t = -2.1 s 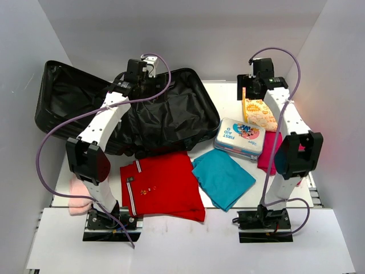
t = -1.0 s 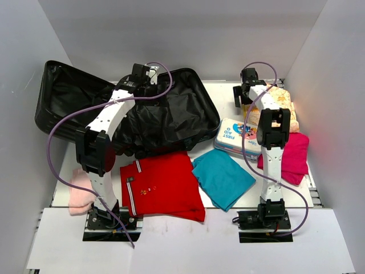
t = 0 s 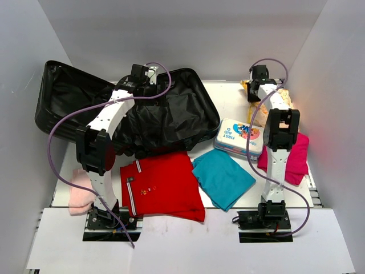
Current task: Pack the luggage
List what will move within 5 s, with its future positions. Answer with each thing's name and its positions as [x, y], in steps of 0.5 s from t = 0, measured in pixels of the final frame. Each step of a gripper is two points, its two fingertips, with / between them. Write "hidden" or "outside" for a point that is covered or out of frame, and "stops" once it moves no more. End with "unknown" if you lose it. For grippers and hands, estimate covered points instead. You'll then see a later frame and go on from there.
orange patterned cloth: [271, 107] [247, 87] [213, 86] [189, 99] [176, 120] [175, 121] [175, 121] [175, 120] [175, 115] stops
robot's left gripper: [149, 104]/[166, 105] [150, 104]/[167, 105] [134, 107]/[150, 104] [129, 110]/[145, 105] [132, 110]/[148, 106] [149, 120]/[164, 119] [158, 128]/[162, 128] [160, 121]/[160, 121] [151, 114]/[166, 114] [159, 112]/[166, 114] [160, 138]/[160, 138]
robot's right gripper: [252, 101]/[252, 101] [235, 79]/[235, 79] [197, 83]/[197, 83] [181, 107]/[181, 107] [176, 137]/[176, 134] [170, 116]/[179, 105] [184, 117]/[198, 112] [190, 116]/[191, 115] [183, 112]/[195, 110] [185, 109]/[199, 105] [195, 123]/[210, 118]

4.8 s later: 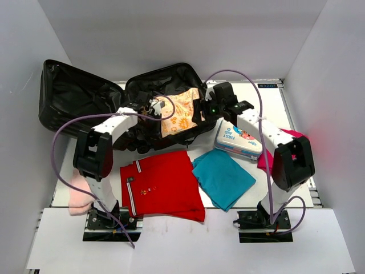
red garment with striped trim: [163, 186] [163, 186] [163, 186] [163, 186] [163, 186] [164, 186] [164, 186] [165, 184] [167, 178] [169, 172] [173, 141]
robot's left gripper: [161, 139]/[162, 139] [154, 129]/[167, 130] [133, 148]/[153, 148] [120, 194]/[139, 187] [116, 196]/[135, 190] [119, 198]/[137, 191] [119, 199]/[137, 190] [125, 198]/[138, 191] [136, 190]/[136, 190] [148, 170]/[149, 171] [160, 132]/[161, 132]
robot's right gripper: [193, 120]/[207, 115] [197, 127]/[212, 121] [194, 157]/[209, 151] [196, 188]/[211, 183] [188, 189]/[204, 185] [187, 192]/[203, 187] [185, 193]/[201, 188] [184, 196]/[196, 193] [187, 191]/[187, 191] [184, 173]/[184, 173] [181, 130]/[181, 130]

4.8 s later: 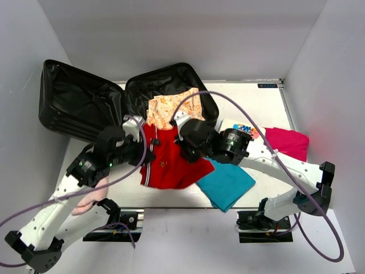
red garment with striped trim: [173, 158] [174, 120] [177, 107] [178, 111] [175, 112] stops
robot's left gripper: [155, 155]/[156, 155] [161, 113]/[162, 113] [152, 106]/[153, 106] [152, 120]/[153, 119] [142, 125]/[156, 121] [133, 107]/[152, 103] [149, 127]/[153, 126] [150, 114]/[167, 114] [178, 141]/[192, 151] [181, 175]/[196, 182] [193, 169]/[201, 172]
robot's right gripper: [182, 153]/[182, 152] [183, 110]/[183, 110] [189, 100]/[189, 100] [196, 105]/[196, 105] [196, 109]/[202, 108] [197, 95]/[207, 92] [196, 118]/[200, 118] [195, 111]/[209, 110] [230, 135]/[248, 138] [242, 158]/[261, 163] [243, 163]/[262, 169]

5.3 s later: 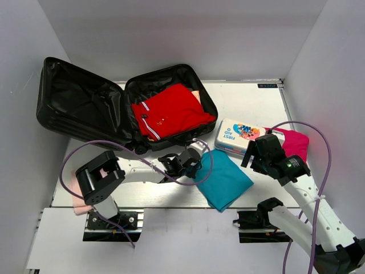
teal folded cloth: [221, 180] [208, 174] [198, 175] [194, 177] [193, 171] [190, 155] [181, 133] [171, 117] [168, 112] [165, 112] [164, 111]
robot's left gripper: [197, 168]/[197, 168] [196, 157]/[196, 157] [173, 161]/[173, 161] [171, 166]/[171, 166] [171, 166]/[171, 166] [175, 148]/[175, 148] [158, 110]/[158, 110] [149, 102]/[149, 102] [151, 96]/[151, 96] [139, 100]/[148, 101] [139, 93]/[155, 94]
robot's right gripper: [245, 162]/[264, 168] [229, 162]/[246, 162] [205, 151]/[219, 148] [189, 150]/[201, 145] [193, 153]/[193, 153] [197, 134]/[197, 134] [182, 103]/[182, 103] [178, 92]/[178, 92] [180, 93]/[180, 93] [175, 95]/[184, 92] [192, 96]/[208, 93]

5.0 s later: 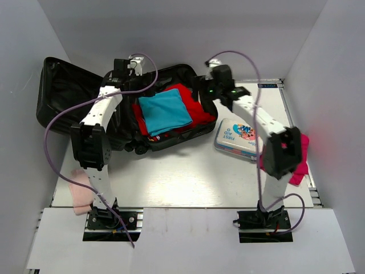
magenta folded cloth: [284, 155] [284, 155] [284, 155] [284, 155] [284, 155] [283, 156] [273, 159] [240, 162] [216, 165] [213, 165] [213, 165]
first aid tin: [240, 139] [240, 139] [240, 138] [240, 128] [239, 116] stops
robot's left gripper: [139, 93]/[155, 94] [171, 123]/[185, 131] [192, 152]/[203, 163] [193, 154]/[204, 164] [189, 149]/[201, 159] [172, 143]/[186, 150] [152, 138]/[169, 143] [142, 125]/[158, 125] [159, 131]/[175, 136] [171, 157]/[186, 165] [178, 163]/[191, 164]
robot's right gripper: [192, 96]/[208, 93] [254, 138]/[270, 144] [236, 148]/[250, 149] [239, 132]/[253, 134] [259, 142]/[276, 148] [260, 159]/[269, 162] [251, 164]/[251, 164] [222, 172]/[222, 172] [191, 172]/[203, 168] [220, 160]/[236, 159] [225, 151]/[238, 154]

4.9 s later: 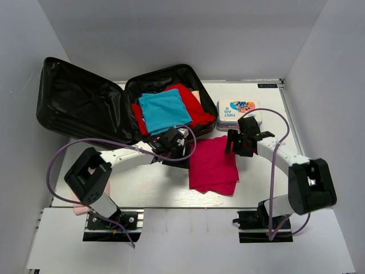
magenta folded cloth: [213, 165] [213, 163] [214, 161] [213, 150] [202, 130] [188, 118] [178, 115] [172, 114] stops
robot's left gripper: [176, 164]/[189, 167] [189, 157]/[199, 156] [198, 155]/[198, 155] [206, 144]/[206, 144] [199, 117]/[199, 117] [176, 96]/[176, 96] [158, 96]/[158, 96] [144, 103]/[153, 103] [145, 98]/[158, 95] [155, 103]/[156, 102] [151, 100]/[153, 100]
robot's right gripper: [226, 152]/[239, 154] [224, 154]/[231, 156] [226, 152]/[226, 152] [229, 142]/[229, 142] [217, 120]/[217, 120] [200, 99]/[200, 99] [188, 93]/[188, 93] [181, 100]/[191, 99] [187, 110]/[197, 109] [187, 114]/[193, 113] [185, 107]/[185, 107]

